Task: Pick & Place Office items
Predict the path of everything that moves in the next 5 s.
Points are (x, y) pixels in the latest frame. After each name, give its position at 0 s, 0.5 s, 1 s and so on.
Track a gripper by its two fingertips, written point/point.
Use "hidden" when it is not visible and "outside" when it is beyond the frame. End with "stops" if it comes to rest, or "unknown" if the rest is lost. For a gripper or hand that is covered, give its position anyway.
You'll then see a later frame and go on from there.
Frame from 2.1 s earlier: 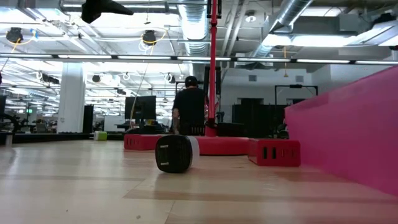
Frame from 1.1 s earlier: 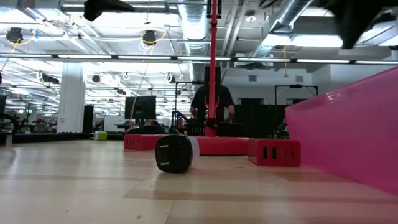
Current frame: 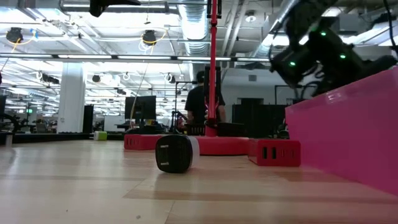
robot's left gripper: (142, 4)/outside (142, 5)/outside (144, 3)/outside (144, 3)/outside (144, 3)/outside (145, 2)/outside outside outside outside stops
robot's right gripper: (396, 110)/(382, 110) outside outside outside outside (373, 137)/(370, 135) (322, 41)/(328, 51) outside outside outside outside

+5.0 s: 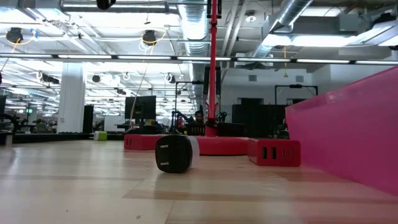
red USB charger: (274, 152) (274, 152) (274, 152) (274, 152) (274, 152) (274, 152) (274, 152) (270, 152) (236, 151) (111, 147) (29, 148)
robot's left gripper: outside outside outside (133, 6)/outside (138, 48)/(134, 29) (213, 62)/(213, 51) (246, 98)/(246, 98) (271, 118)/(271, 118) (230, 148)/(230, 148) (103, 143)/(103, 143) (23, 115)/(21, 115)
robot's right gripper: outside outside/(392, 23) outside/(250, 11) outside/(265, 17) outside outside outside outside outside outside outside

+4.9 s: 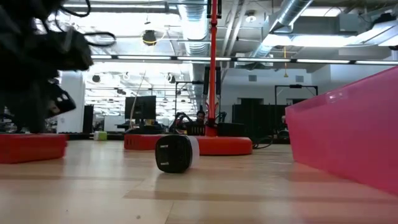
red USB charger: (30, 148) (25, 148) (20, 149) (18, 145) (27, 135) (38, 134) (47, 122) (125, 62) (223, 29) (285, 36) (305, 35)
robot's left gripper: (29, 133)/(29, 133) (27, 120)/(9, 103) (6, 108)/(5, 73) outside outside/(17, 152) (16, 141)/(50, 126) (18, 155)/(34, 148) (137, 59)/(139, 42) (237, 43)/(235, 28) (311, 47)/(315, 31) (321, 45)/(326, 30)

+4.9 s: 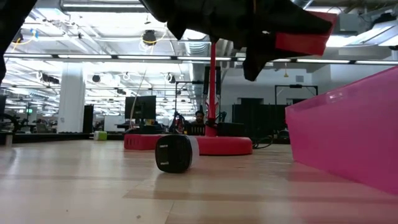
red USB charger: (305, 34) (303, 39) (261, 146) (192, 161) stops
black and white wall plug: (177, 154) (177, 154) (177, 154) (148, 151) (147, 151) (146, 151) (144, 151) (142, 151) (164, 61) (224, 49) (294, 61)
robot's left gripper: (321, 44)/(326, 28) (325, 39)/(334, 16) (325, 19)/(331, 1) (251, 35)/(253, 20) (144, 51)/(107, 37) (160, 106)/(111, 101) (163, 143)/(118, 147) (151, 152)/(126, 153) (156, 92)/(140, 87) (228, 17)/outside (326, 40)/(333, 23)

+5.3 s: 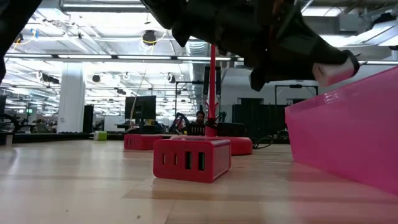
red USB charger: (145, 142) (145, 142) (145, 142) (145, 142) (145, 142) (145, 142) (145, 142) (143, 142) (137, 141) (134, 141) (134, 141)
black and white wall plug: (335, 68) (323, 85) (321, 87) hidden hidden hidden hidden hidden hidden hidden hidden
robot's left gripper: (333, 70)/(342, 58) (321, 86)/(329, 78) (317, 90)/(328, 80) (311, 62)/(327, 45) (159, 90)/(168, 84) (132, 117)/(149, 106) (139, 129)/(156, 113) (136, 138)/(153, 127) (134, 132)/(150, 121) (139, 127)/(155, 114) (134, 126)/(150, 115)

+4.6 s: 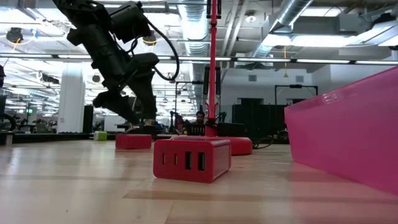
red USB charger: (134, 141) (134, 141) (135, 141) (138, 141) (140, 141) (140, 141) (139, 141) (137, 113) (133, 67) (189, 59) (260, 61)
robot's left gripper: (137, 124)/(154, 113) (134, 126)/(150, 114) (132, 133)/(149, 122) (124, 142)/(141, 135) (128, 142)/(144, 136) (136, 144)/(144, 141) (137, 145)/(142, 146) (139, 110)/(138, 98) (120, 80)/(99, 55) (259, 69)/(263, 47) (327, 74)/(343, 52)

